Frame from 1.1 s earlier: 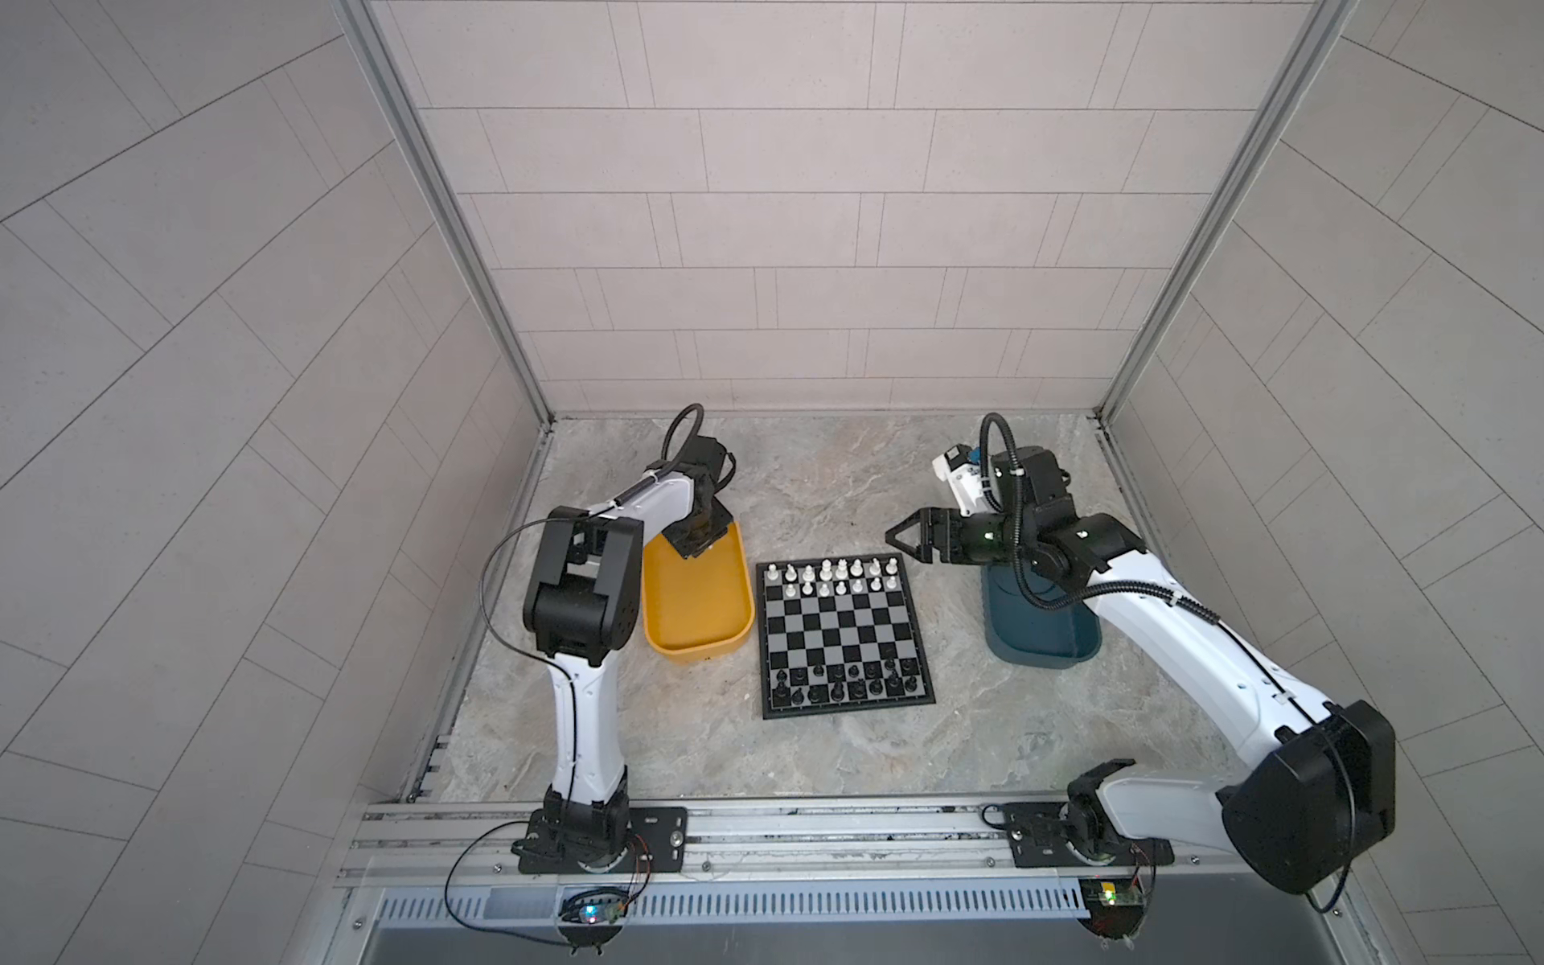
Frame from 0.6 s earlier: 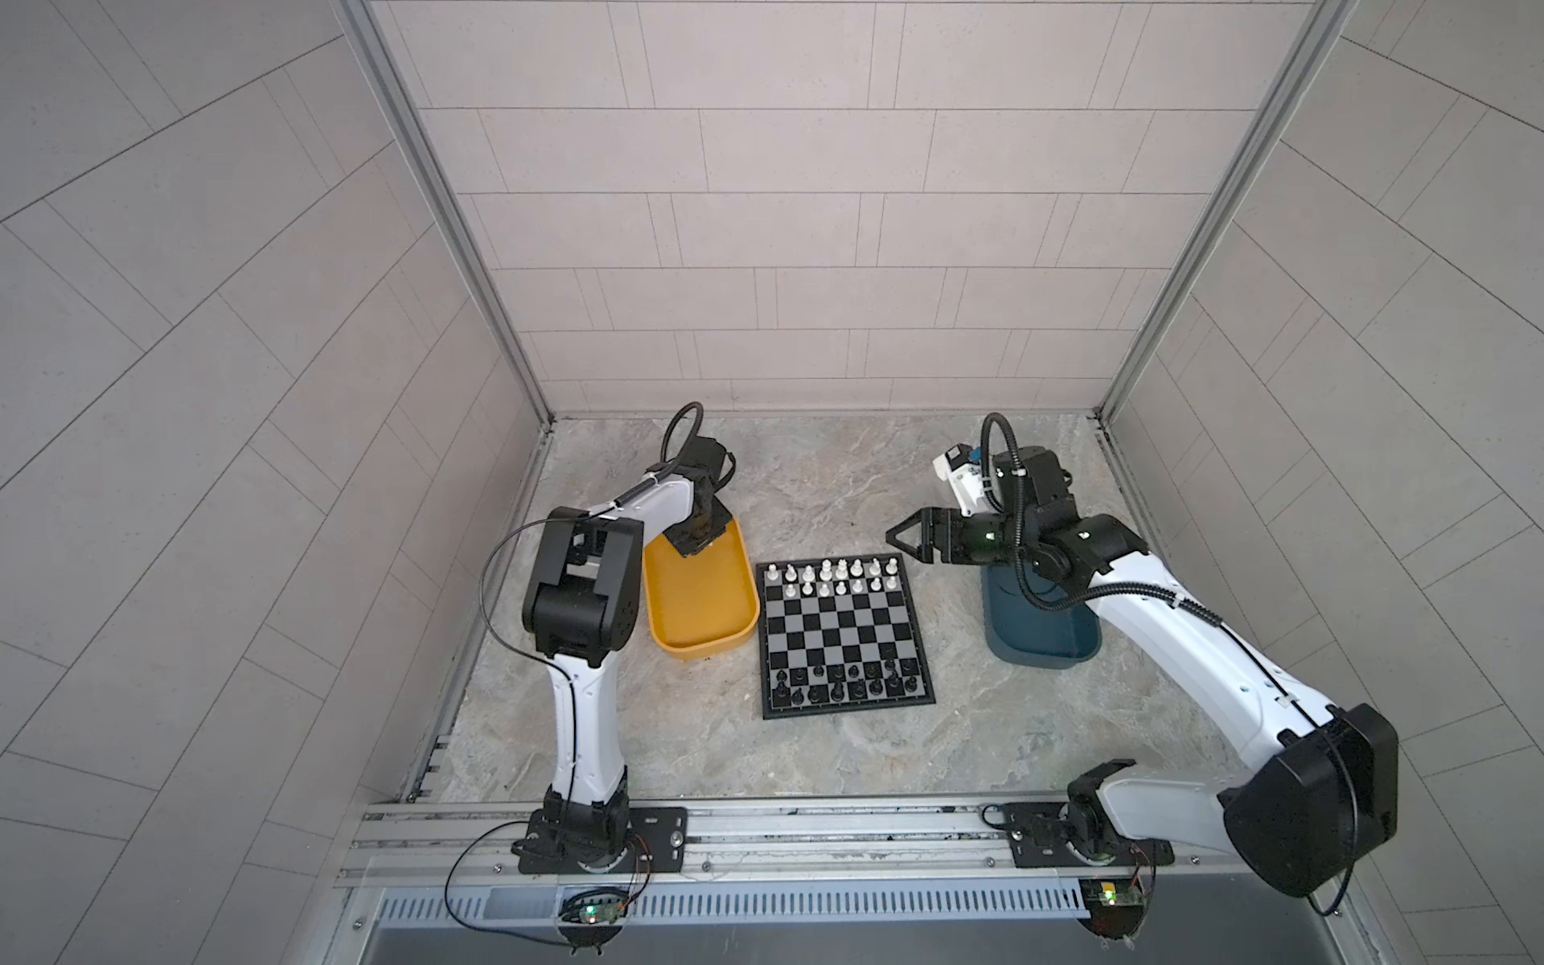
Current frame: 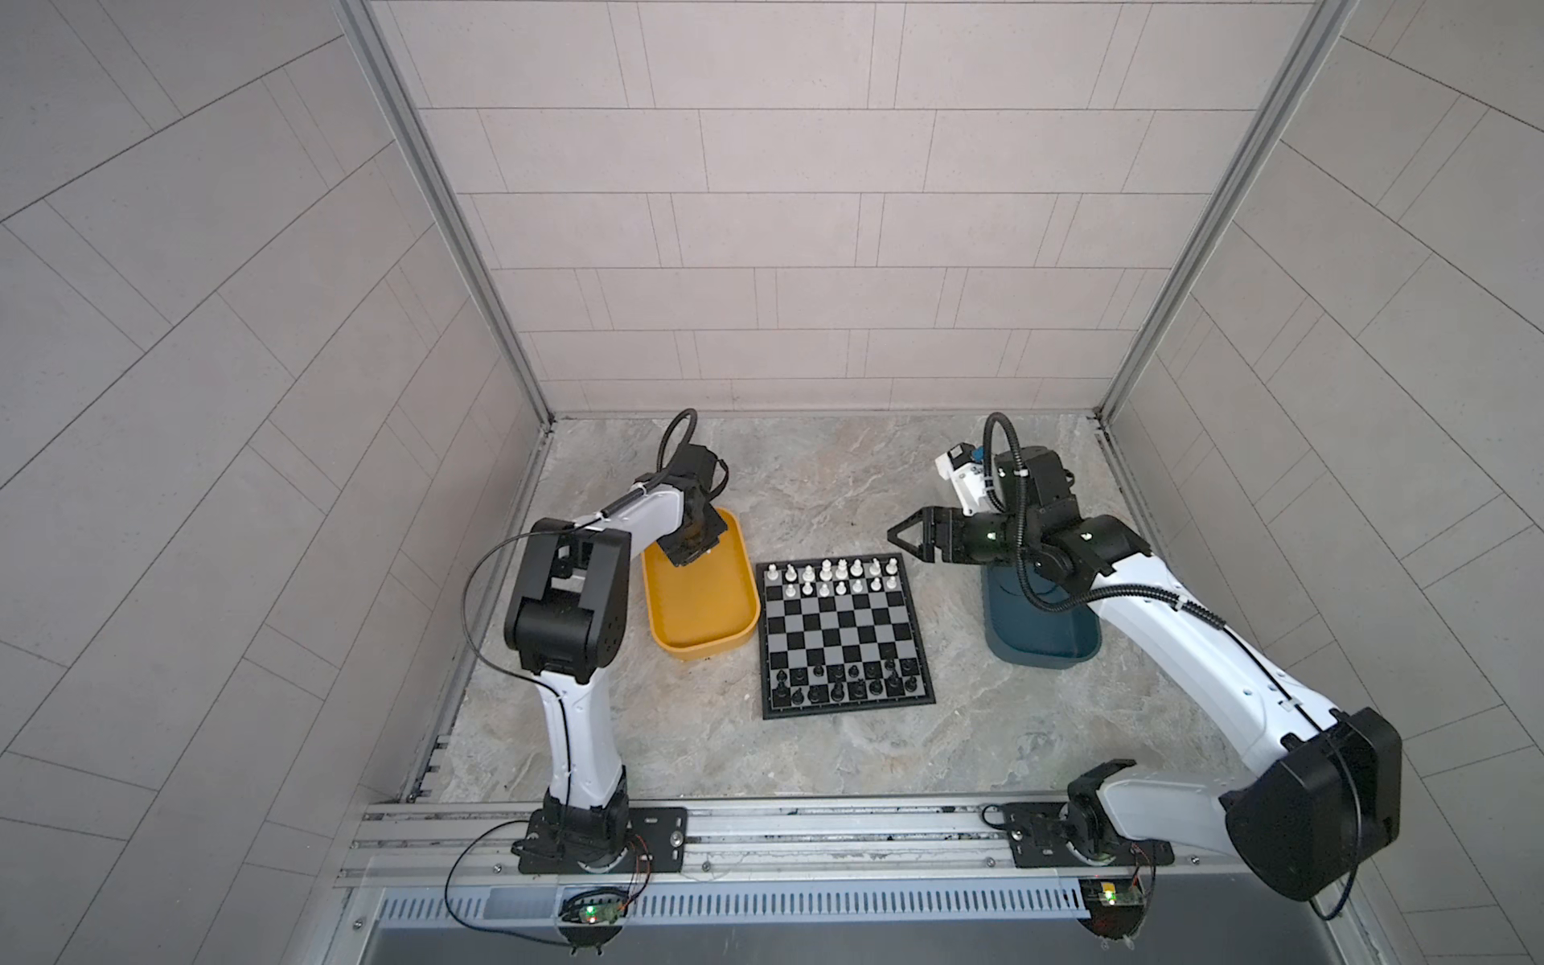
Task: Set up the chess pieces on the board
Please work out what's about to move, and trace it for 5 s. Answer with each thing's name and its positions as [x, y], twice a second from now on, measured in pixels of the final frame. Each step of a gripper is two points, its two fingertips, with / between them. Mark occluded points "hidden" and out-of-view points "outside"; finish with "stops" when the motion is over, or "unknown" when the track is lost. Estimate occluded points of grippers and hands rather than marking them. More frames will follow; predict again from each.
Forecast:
left gripper: [678, 567]/[688, 562] [712, 533]/[715, 526] [727, 526]/[727, 519] [729, 528]/[729, 521] [730, 529]/[730, 522] [725, 550]/[744, 512] [719, 556]/[706, 517] [711, 590]/[698, 554] stops
right gripper: [888, 531]/[890, 538] [806, 538]/[809, 545] [750, 528]/[753, 536] [733, 523]/[735, 531] [732, 525]/[735, 532] [741, 532]/[744, 538] [794, 561]/[800, 563] [774, 588]/[781, 588] stops

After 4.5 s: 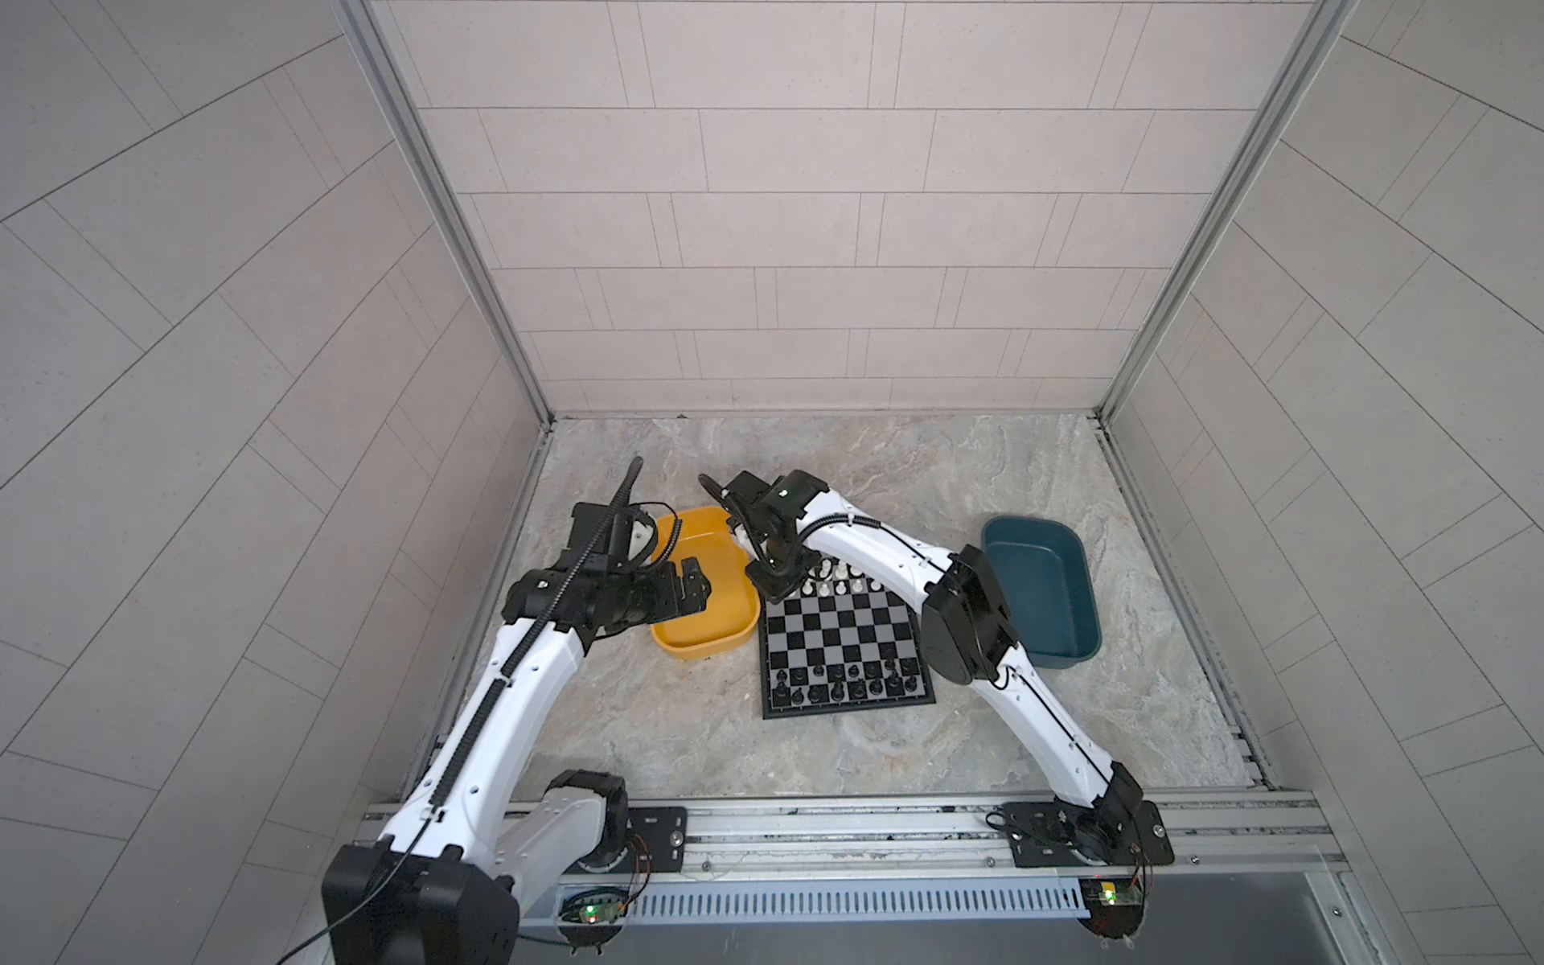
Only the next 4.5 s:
left gripper: [709, 596]/[695, 560] [709, 596]/[695, 560] [709, 596]/[695, 560] [711, 591]/[697, 556] [723, 515]/[696, 486] [666, 519]/[652, 482] [570, 593]/[654, 581] [572, 582]/[657, 572] [575, 572]/[661, 564] [577, 565]/[663, 557]
right gripper: [770, 593]/[777, 593] [768, 593]/[777, 593] [765, 593]/[779, 593] [761, 568]/[776, 568] [887, 496]/[898, 519] [1027, 511]/[1026, 548] [1015, 569]/[1042, 589] [1010, 568]/[1038, 588] stops

